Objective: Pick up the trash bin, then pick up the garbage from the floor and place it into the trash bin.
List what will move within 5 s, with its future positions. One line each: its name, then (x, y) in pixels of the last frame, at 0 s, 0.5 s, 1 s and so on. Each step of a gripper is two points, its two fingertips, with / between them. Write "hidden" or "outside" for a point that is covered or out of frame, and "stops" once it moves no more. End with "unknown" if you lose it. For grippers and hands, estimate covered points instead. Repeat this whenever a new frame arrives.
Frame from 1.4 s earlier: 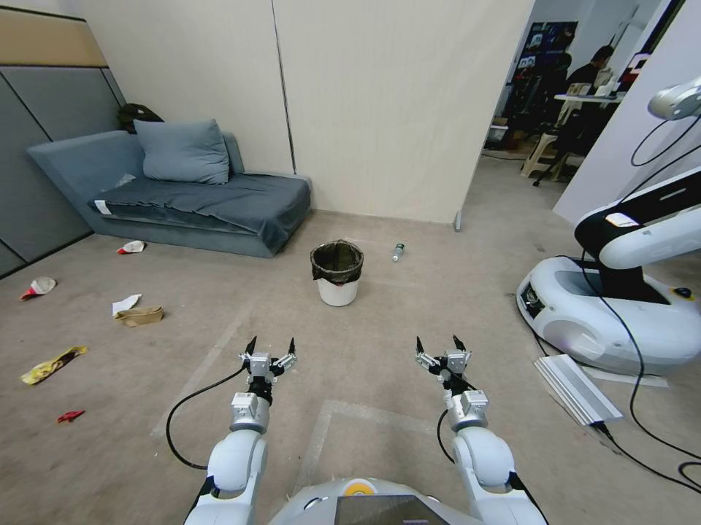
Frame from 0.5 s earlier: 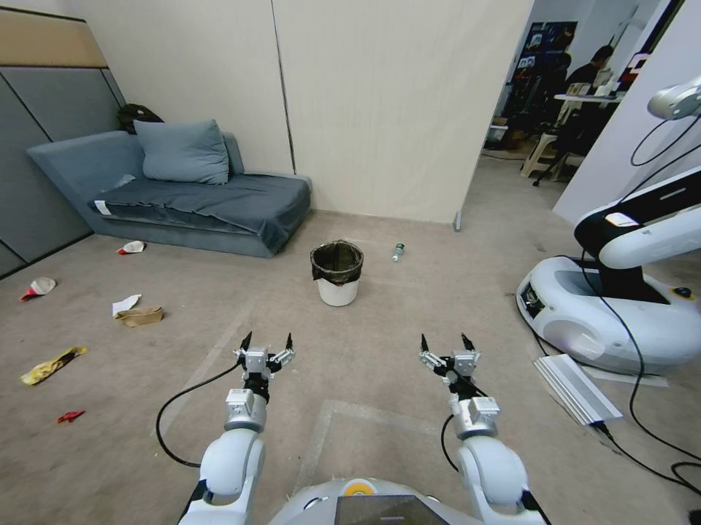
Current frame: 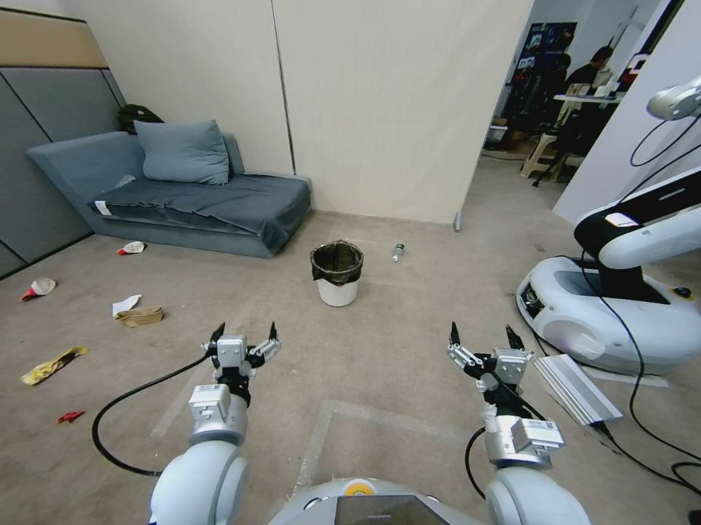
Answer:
white trash bin with black liner: (336, 272) (336, 279) (336, 286) (335, 293) (334, 318) (333, 343) (333, 358) stops
plastic bottle with green label: (398, 253) (399, 257) (401, 261) (402, 266) (406, 281) (410, 297) (413, 306) stops
robot's left gripper: (227, 326)/(274, 325) (235, 330)/(282, 330) (238, 329)/(285, 330) stops
robot's right gripper: (505, 327)/(452, 324) (494, 324)/(442, 323) (492, 325)/(441, 324) (491, 325)/(440, 324) stops

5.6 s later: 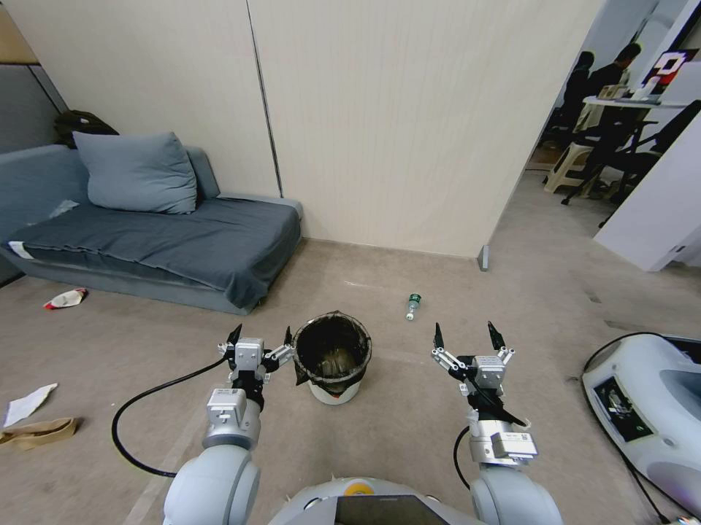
robot's left gripper: (243, 328)/(289, 329) (256, 325)/(301, 326) (273, 329)/(314, 330) (286, 340)/(321, 340) (287, 345)/(319, 343) (285, 347)/(316, 344) (292, 359)/(316, 355) (302, 367)/(309, 366) (304, 371)/(305, 370) (283, 346)/(283, 346) (259, 338)/(259, 338)

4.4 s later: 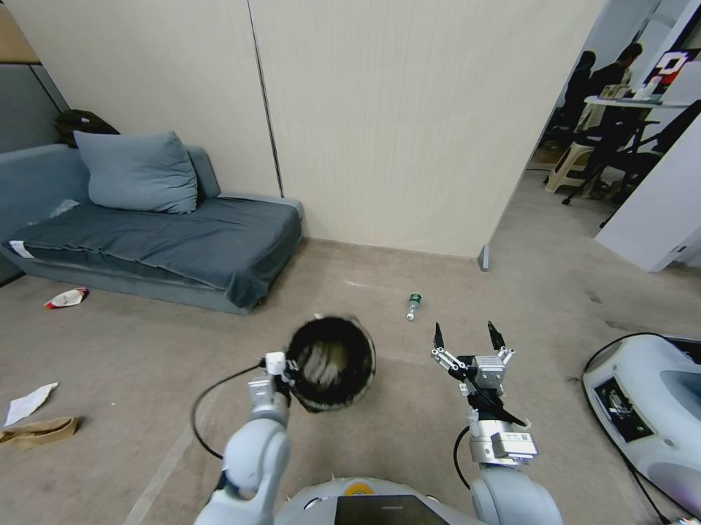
white trash bin with black liner: (330, 363) (322, 356) (314, 349) (306, 342) (308, 342) (309, 343) (310, 343) (311, 344) (315, 345) (317, 349) (319, 351)
plastic bottle with green label: (413, 306) (413, 306) (413, 306) (413, 306) (413, 306) (418, 323) (431, 364) (442, 395) (444, 400) stops
robot's left gripper: (292, 355)/(292, 355) (260, 338)/(261, 338) (257, 335)/(257, 335) (259, 331)/(259, 331) (262, 332)/(262, 332) (263, 332)/(263, 332) (264, 332)/(264, 332) (264, 333)/(264, 333) (268, 333)/(268, 333) (272, 336)/(272, 336) (273, 338)/(273, 338)
robot's right gripper: (486, 324)/(436, 325) (486, 324)/(436, 325) (478, 319)/(432, 320) (473, 312)/(427, 313) (471, 312)/(425, 314) (470, 313)/(425, 315) (469, 313)/(424, 315) (467, 312)/(422, 314) (467, 313)/(421, 316) (471, 330)/(429, 328) (465, 361)/(430, 358)

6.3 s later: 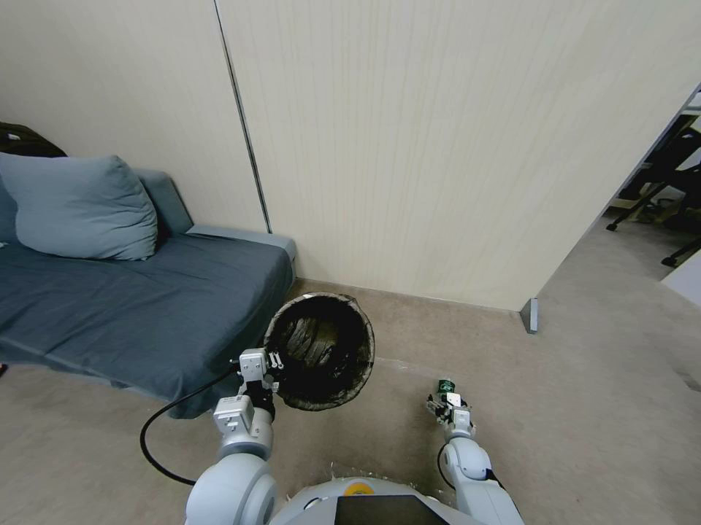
white trash bin with black liner: (320, 351) (321, 352) (322, 352) (323, 353) (328, 358) (336, 362) (340, 364) (342, 367) (343, 371) (343, 377) (341, 385)
plastic bottle with green label: (444, 400) (441, 398) (443, 389) (443, 364) (435, 298) (357, 332) (325, 360) (327, 365) (333, 367) (335, 372) (332, 381)
robot's left gripper: (272, 338)/(272, 338) (274, 338)/(274, 338) (274, 338)/(275, 338) (275, 338)/(275, 338) (281, 343)/(281, 343) (292, 347)/(293, 347) (295, 349)/(295, 349) (296, 350)/(297, 350) (296, 350)/(296, 350) (299, 357)/(299, 357) (296, 366)/(296, 366)
robot's right gripper: (459, 401)/(430, 397) (449, 401)/(435, 398) (445, 398)/(441, 397) (447, 374)/(443, 373) (437, 303)/(431, 304) (359, 342)/(354, 348) (331, 373)/(327, 379) (338, 368)/(332, 376) (350, 355)/(327, 384) (369, 327)/(331, 365) (506, 269)/(442, 279)

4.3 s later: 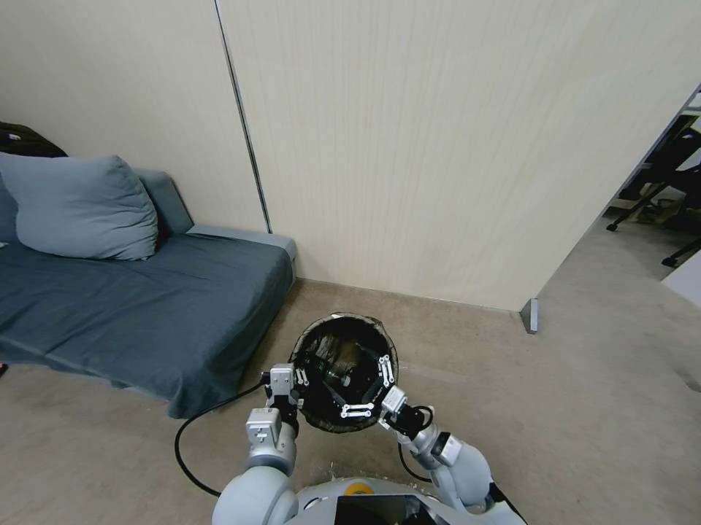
white trash bin with black liner: (344, 373) (342, 383) (338, 386) (335, 387) (337, 393) stops
plastic bottle with green label: (336, 367) (334, 378) (330, 381) (328, 383) (329, 388) stops
robot's left gripper: (299, 354)/(299, 354) (299, 363)/(299, 363) (293, 366)/(293, 366) (290, 365)/(291, 365) (293, 371)/(293, 371) stops
robot's right gripper: (355, 346)/(324, 384) (443, 283)/(390, 303) (536, 283)/(471, 286) (521, 321)/(467, 318) (519, 313)/(465, 311) (517, 312)/(465, 308) (510, 310)/(459, 306) stops

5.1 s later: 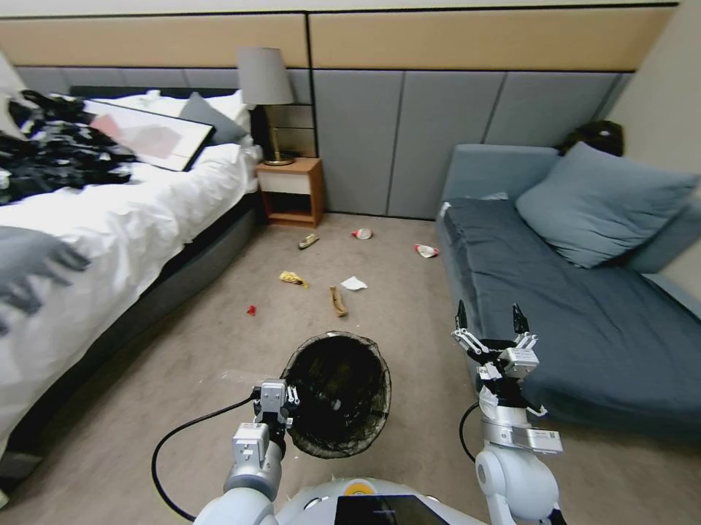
robot's right gripper: (512, 305)/(460, 303) (511, 305)/(459, 303) (510, 304)/(457, 303) (509, 304)/(457, 303) (509, 304)/(457, 303) (508, 305)/(456, 304) (506, 300)/(452, 302) (503, 299)/(449, 303) (501, 299)/(447, 303) (496, 301)/(443, 305) (493, 300)/(440, 306)

